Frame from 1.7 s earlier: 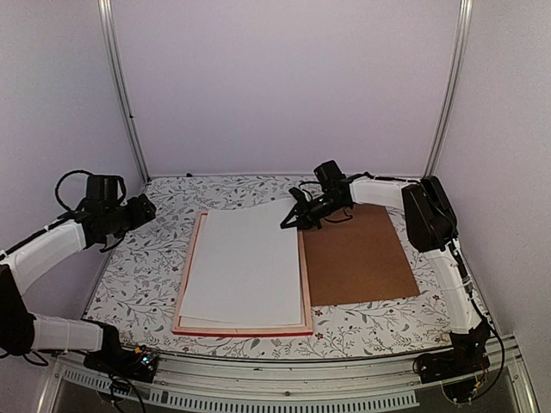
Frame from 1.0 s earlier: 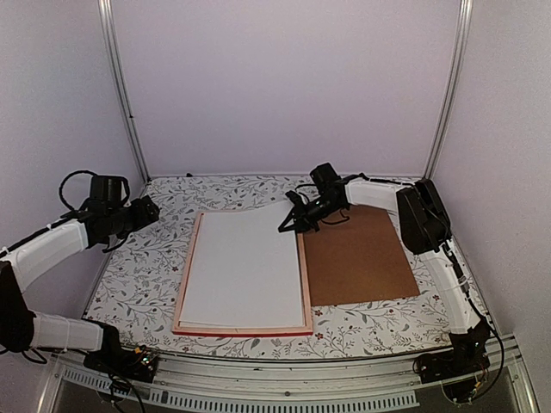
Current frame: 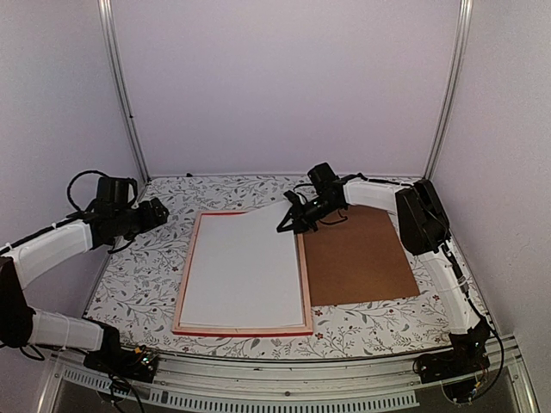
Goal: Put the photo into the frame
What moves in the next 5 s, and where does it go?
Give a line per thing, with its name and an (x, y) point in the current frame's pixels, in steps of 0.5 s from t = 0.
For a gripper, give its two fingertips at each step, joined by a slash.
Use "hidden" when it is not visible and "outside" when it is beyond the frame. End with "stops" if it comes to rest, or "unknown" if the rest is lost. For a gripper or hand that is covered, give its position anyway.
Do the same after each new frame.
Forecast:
robot's left gripper: (145, 224)/(168, 212) (146, 224)/(170, 212) (147, 225)/(171, 213) (149, 229)/(173, 218) (157, 230)/(181, 219) (166, 245)/(190, 233) (177, 254)/(200, 243) (210, 240)/(236, 237) (295, 253)/(324, 260) (325, 273)/(352, 285) (308, 270)/(337, 282)
robot's right gripper: (278, 231)/(279, 231) (275, 230)/(278, 232) (274, 229)/(283, 235) (276, 227)/(289, 233) (290, 216)/(308, 218) (297, 236)/(314, 237) (296, 240)/(314, 241) (338, 236)/(358, 237) (373, 240)/(394, 243) (395, 240)/(417, 245) (396, 242)/(418, 247)

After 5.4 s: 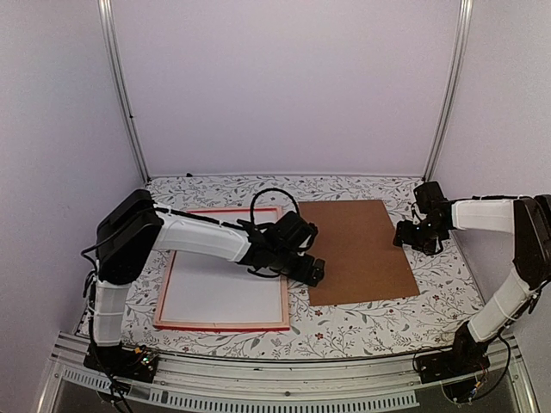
brown backing board: (352, 250) (352, 250) (353, 251) (351, 252) (348, 249) (347, 238) (341, 226) (331, 218) (316, 216) (288, 217) (288, 225)
robot's left gripper: (292, 266)/(321, 275) (296, 262)/(326, 268) (303, 260)/(333, 260) (301, 259)/(328, 254) (298, 259)/(324, 251) (296, 259)/(323, 252) (301, 261)/(327, 254) (296, 243)/(323, 235) (278, 200)/(305, 190) (272, 184)/(298, 172) (264, 191)/(282, 184)
robot's right gripper: (395, 242)/(417, 247) (390, 242)/(409, 249) (386, 241)/(403, 248) (387, 245)/(401, 253) (388, 239)/(400, 248) (386, 211)/(393, 220) (360, 191)/(367, 202) (338, 180)/(346, 191) (314, 179)/(324, 189) (290, 189)/(300, 198) (290, 191)/(302, 200)

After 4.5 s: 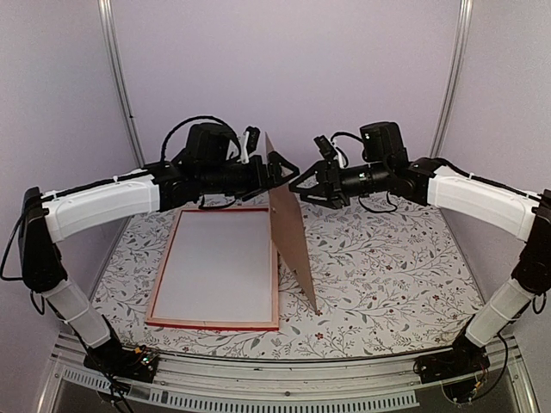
white photo sheet: (218, 266) (218, 266) (218, 266) (218, 266) (218, 266) (218, 266) (218, 266) (218, 266) (222, 266) (253, 267) (277, 268)
red wooden picture frame: (218, 267) (218, 267) (218, 267) (218, 267) (218, 267) (218, 267) (218, 267) (218, 267) (222, 267) (253, 268) (277, 268)
brown backing board: (288, 217) (288, 224) (288, 232) (288, 238) (256, 220) (219, 203) (179, 196) (173, 192) (176, 195) (191, 201) (224, 214)
robot's left gripper: (272, 184)/(298, 172) (264, 191)/(282, 184) (256, 208)/(265, 205) (255, 212)/(257, 211) (233, 212)/(233, 212) (172, 180)/(173, 180) (132, 175)/(132, 175) (131, 172)/(131, 171) (132, 174)/(132, 173) (147, 181)/(147, 181) (184, 189)/(184, 189)
robot's right gripper: (290, 189)/(300, 198) (290, 191)/(302, 200) (310, 210)/(323, 218) (316, 215)/(330, 223) (330, 225)/(344, 233) (317, 234)/(335, 238) (272, 249)/(291, 249) (269, 257)/(284, 256) (274, 255)/(283, 254) (313, 256)/(319, 256) (337, 259)/(345, 261)

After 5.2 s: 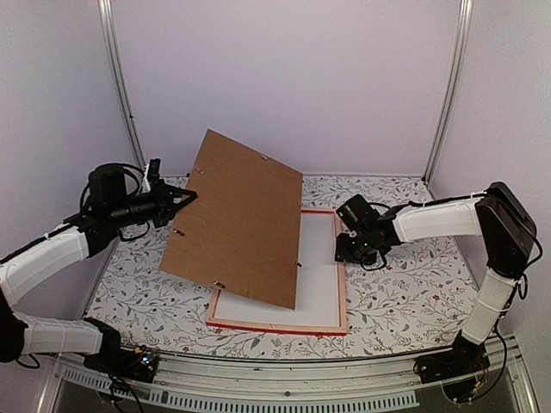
brown backing board: (240, 221) (262, 235) (269, 236) (273, 235) (272, 233) (270, 232) (274, 238) (278, 246) (281, 251) stops
robot's left gripper: (196, 196)/(196, 195) (219, 210)/(220, 210) (228, 214)/(228, 214) (231, 215)/(231, 215) (230, 214)/(230, 214) (229, 213)/(230, 213) (231, 219)/(231, 218) (236, 226)/(236, 226) (239, 230)/(240, 230) stops
robot's right gripper: (337, 254)/(354, 257) (339, 229)/(358, 233) (322, 248)/(341, 251) (313, 262)/(332, 264) (311, 270)/(330, 272) (311, 279)/(331, 279) (323, 274)/(346, 275) (348, 249)/(370, 253) (353, 256)/(376, 259) (354, 258)/(377, 260) (354, 260)/(377, 263)

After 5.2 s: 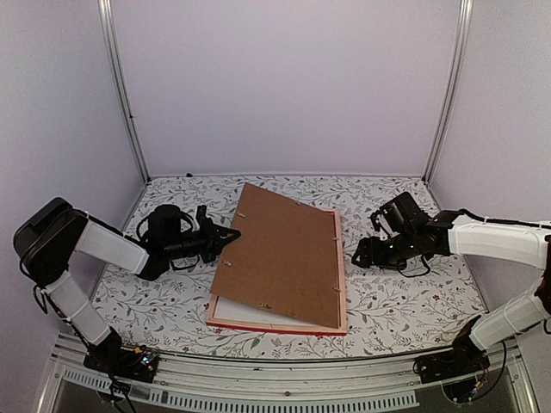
robot's left gripper: (240, 235)/(240, 234) (240, 236)/(240, 236) (241, 236)/(241, 235) (241, 233)/(241, 232) (241, 233)/(242, 233) (244, 233)/(244, 232) (244, 232)/(244, 232) (244, 231)/(244, 231) (246, 236)/(247, 235) (245, 246)/(250, 234) (242, 252)/(254, 239)
robot's right gripper: (354, 260)/(376, 262) (353, 261)/(376, 263) (352, 263)/(375, 265) (352, 267)/(374, 269) (351, 267)/(374, 269) (351, 268)/(373, 270) (349, 268)/(372, 270) stops

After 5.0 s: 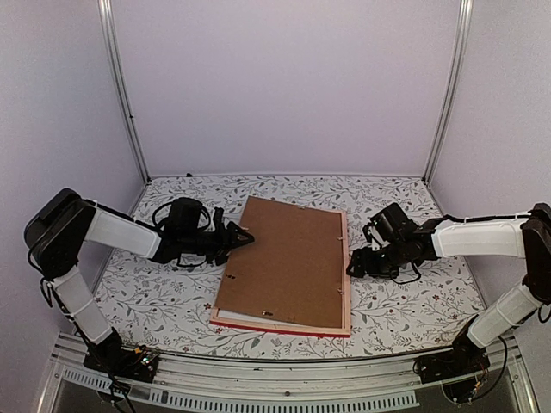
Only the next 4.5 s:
robot's left gripper: (241, 253)/(254, 240) (236, 257)/(252, 246) (234, 256)/(252, 246) (240, 258)/(258, 250) (239, 259)/(261, 253) (233, 257)/(259, 252) (227, 251)/(254, 248) (235, 250)/(262, 249) (240, 253)/(266, 253) (244, 253)/(268, 254)
robot's right gripper: (348, 272)/(370, 274) (347, 272)/(369, 274) (347, 273)/(368, 275) (346, 273)/(368, 274) (346, 273)/(368, 274) (346, 273)/(368, 275) (346, 274)/(368, 275) (345, 274)/(367, 275) (342, 274)/(363, 276) (339, 275)/(358, 277)

